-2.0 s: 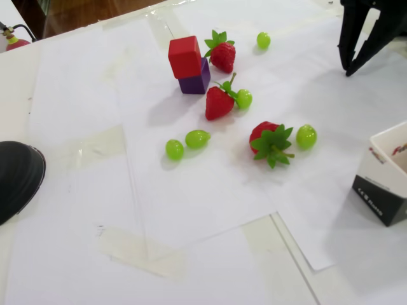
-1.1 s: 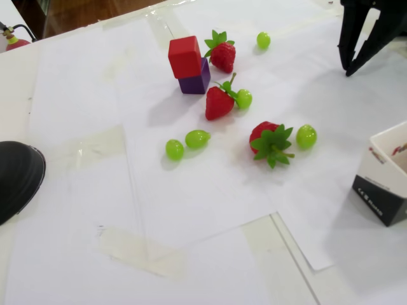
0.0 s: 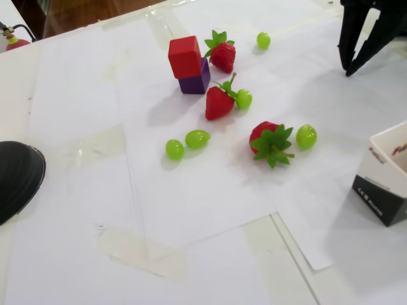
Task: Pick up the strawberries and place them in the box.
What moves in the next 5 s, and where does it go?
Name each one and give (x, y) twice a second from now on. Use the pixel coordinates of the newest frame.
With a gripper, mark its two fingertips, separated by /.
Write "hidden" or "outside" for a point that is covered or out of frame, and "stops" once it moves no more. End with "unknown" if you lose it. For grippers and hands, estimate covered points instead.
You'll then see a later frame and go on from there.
red strawberry with broad leaves: (270, 143) (270, 143) (270, 143) (270, 143) (270, 143) (270, 143) (270, 143) (269, 143) (269, 141) (270, 133) (344, 72)
black robot gripper: (345, 70)/(348, 76) (342, 63)/(344, 69) (331, 1)/(333, 7) (309, 40)/(313, 47) (281, 75)/(303, 87) (251, 107)/(301, 126) (240, 124)/(295, 147) (243, 133)/(288, 156) (251, 133)/(287, 154) (251, 125)/(287, 146) (308, 82)/(371, 93)

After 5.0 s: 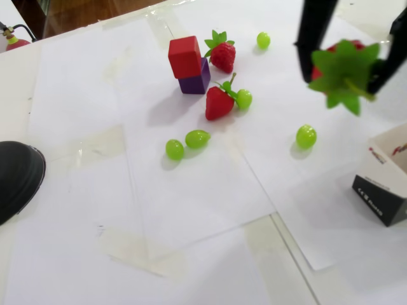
red strawberry with broad leaves: (344, 72) hidden (406, 119) (401, 149) stops
red strawberry: (221, 53) (221, 53) (221, 53) (221, 53) (221, 53) (221, 53) (221, 53) (224, 54) (230, 55) (240, 54) (243, 12)
black robot gripper: (308, 82)/(371, 93) (405, 103)/(406, 118) (398, 117)/(406, 132) (373, 108)/(406, 132) (289, 34)/(357, 51) (217, 1)/(250, 19) (213, 28)/(242, 46) (213, 48)/(240, 65) (215, 55)/(239, 72) (228, 59)/(249, 72) (231, 25)/(255, 34)

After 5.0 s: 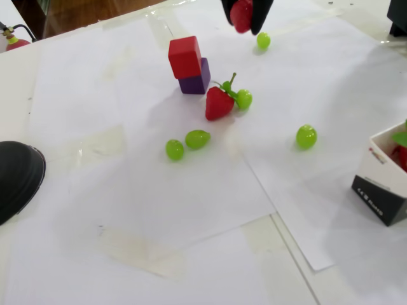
red strawberry: (243, 12) (331, 9) (373, 128) (380, 129) (376, 127) (376, 127) (379, 128) (380, 119) (375, 57) (406, 9) hidden
black robot gripper: (231, 25)/(255, 34) (312, 0)/(357, 9) (399, 92)/(406, 105) (366, 47)/(406, 64) (334, 98)/(406, 116) (333, 116)/(406, 132) (338, 131)/(406, 144) (349, 127)/(401, 136) (345, 70)/(389, 79) (383, 31)/(406, 42) (389, 70)/(406, 82)

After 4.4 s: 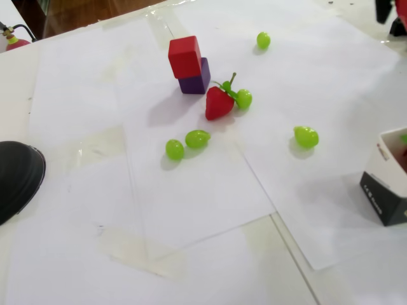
white and black cardboard box: (394, 175) (396, 175) (398, 175) (399, 174) (401, 180) (404, 186) (404, 190) (402, 192) stops
black robot gripper: (382, 23)/(406, 34) (388, 62)/(406, 74) (394, 102)/(406, 114) (401, 141)/(406, 154) outside outside outside outside outside outside outside

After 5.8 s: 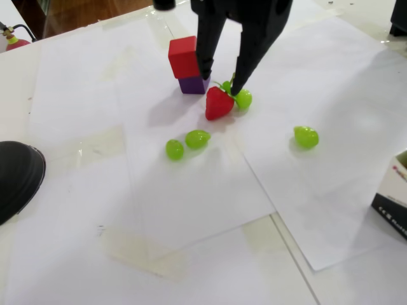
red strawberry: (221, 100) (221, 100) (225, 102) (229, 93) (254, 50) (288, 2) hidden hidden hidden hidden hidden
green grape: (244, 99) (244, 99) (244, 100) (251, 95) (261, 81) (268, 67) stops
black robot gripper: (205, 79)/(233, 95) (204, 86)/(240, 112) (210, 100)/(238, 118) (214, 96)/(240, 111) (239, 52)/(271, 62) (275, 0)/(314, 4) (387, 46)/(406, 64) outside outside outside outside

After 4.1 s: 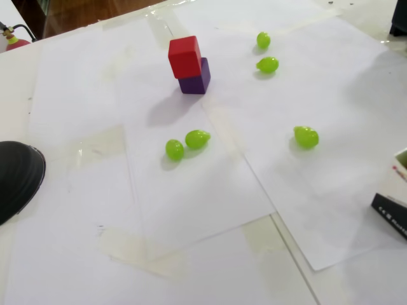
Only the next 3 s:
black robot gripper: outside outside outside (324, 68)/(325, 74) (328, 66)/(329, 72) (332, 64)/(334, 69) (336, 62)/(337, 67)

